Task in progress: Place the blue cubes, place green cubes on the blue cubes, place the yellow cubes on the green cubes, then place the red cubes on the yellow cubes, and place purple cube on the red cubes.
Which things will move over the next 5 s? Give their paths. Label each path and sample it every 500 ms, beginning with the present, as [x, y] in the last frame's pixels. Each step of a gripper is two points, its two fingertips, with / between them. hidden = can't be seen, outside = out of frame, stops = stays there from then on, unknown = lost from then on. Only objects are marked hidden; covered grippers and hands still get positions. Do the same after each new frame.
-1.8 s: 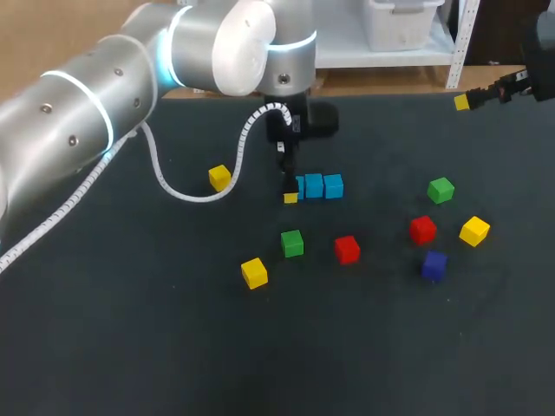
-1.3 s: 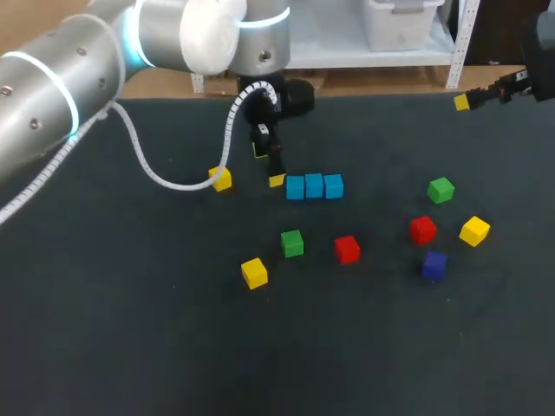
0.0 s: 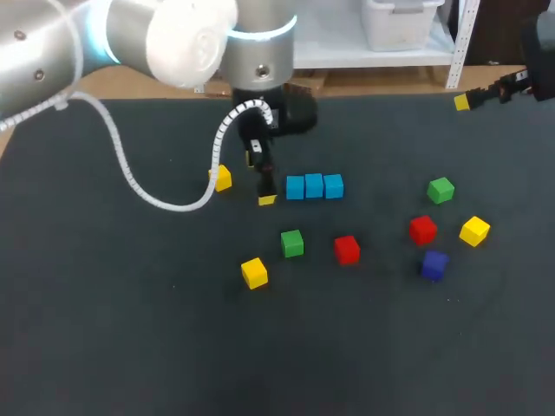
green cube: [292, 244] [292, 244] [292, 244] [292, 244] [292, 244] [290, 237] [286, 208] [289, 170] [298, 167] stops
robot's left gripper: [256, 165]/[265, 200] [277, 186]/[276, 224] [285, 203]/[289, 240] [284, 207]/[295, 244] [282, 213]/[292, 249] [283, 224]/[291, 249] [280, 211]/[282, 223] [288, 166]/[289, 179] [297, 164]/[297, 176] stops

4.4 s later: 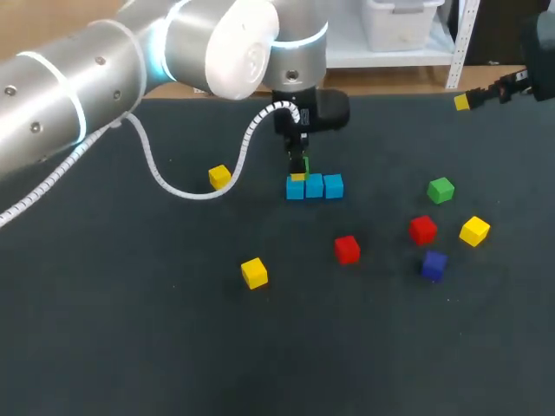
robot's left gripper: [297, 166]/[298, 177] [296, 166]/[297, 177] [295, 166]/[297, 177] [296, 165]/[297, 177] [298, 166]/[300, 177] [297, 170]/[299, 182] [296, 166]/[299, 187] [281, 143]/[289, 176] [259, 134]/[271, 169] [219, 126]/[245, 159] [166, 117]/[202, 147]

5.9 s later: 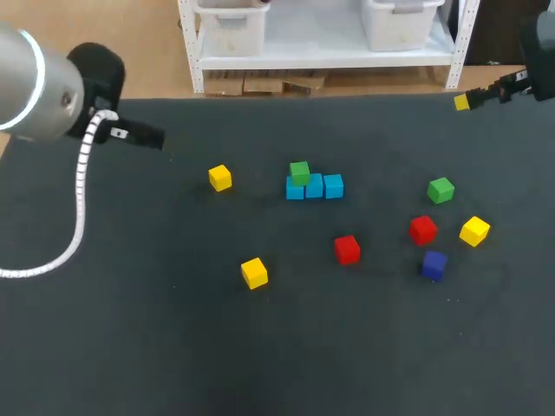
green cube: [441, 191] [441, 191] [441, 191] [441, 191] [441, 191] [441, 191] [441, 191] [441, 191] [439, 184] [434, 169] [421, 156]
robot's right gripper: [459, 105]/[490, 93] [459, 105]/[490, 93] [459, 105]/[490, 93] [459, 105]/[490, 93] [457, 110]/[488, 98] [428, 149]/[452, 123] [433, 187]/[463, 163] [422, 196]/[453, 174] [428, 193]/[453, 177] [433, 179]/[440, 170] [410, 159]/[411, 146]

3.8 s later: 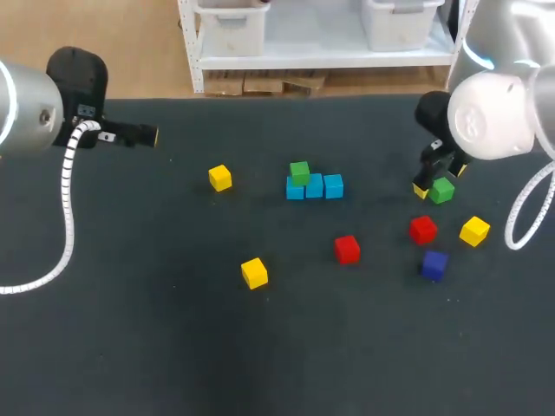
green cube: [441, 191] [436, 175] [431, 159] [395, 156] [358, 162] [337, 172] [334, 174] [329, 175] stops
robot's right gripper: [423, 196]/[454, 175] [436, 188]/[446, 180] [428, 163]/[431, 151] [382, 160]/[379, 146] [348, 167]/[344, 154] [330, 181]/[325, 168] [327, 182]/[323, 169] [322, 183]/[319, 171] [321, 180]/[318, 168] [319, 182]/[316, 167] [325, 186]/[319, 154]

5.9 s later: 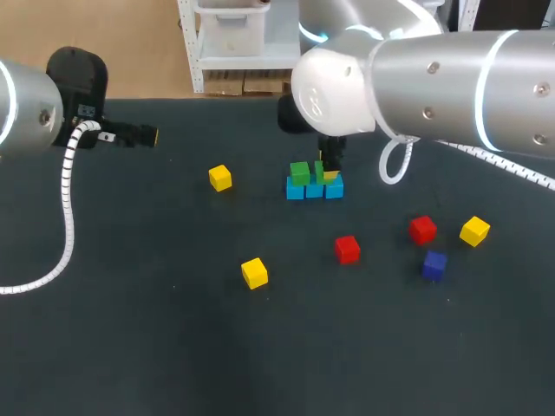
robot's right gripper: [329, 177]/[327, 165] [332, 177]/[329, 166] [333, 183]/[329, 164] [336, 186]/[329, 153] [333, 188]/[326, 157] [330, 178]/[328, 166] [332, 178]/[330, 166] [332, 180]/[329, 167] [332, 181]/[329, 167] [332, 179]/[329, 167] [333, 187]/[328, 163]

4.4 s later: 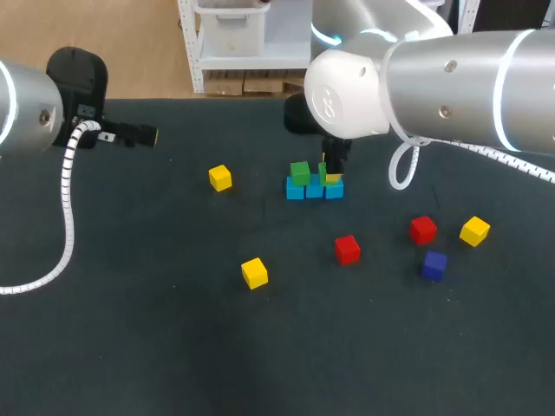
robot's right gripper: [331, 179]/[329, 168] [332, 184]/[329, 165] [332, 188]/[325, 154] [318, 189]/[310, 155] [311, 188]/[304, 159] [309, 182]/[305, 166] [309, 183]/[306, 167] [309, 189]/[303, 159] [322, 170]/[317, 136] [371, 154]/[371, 120] [424, 163]/[430, 129]

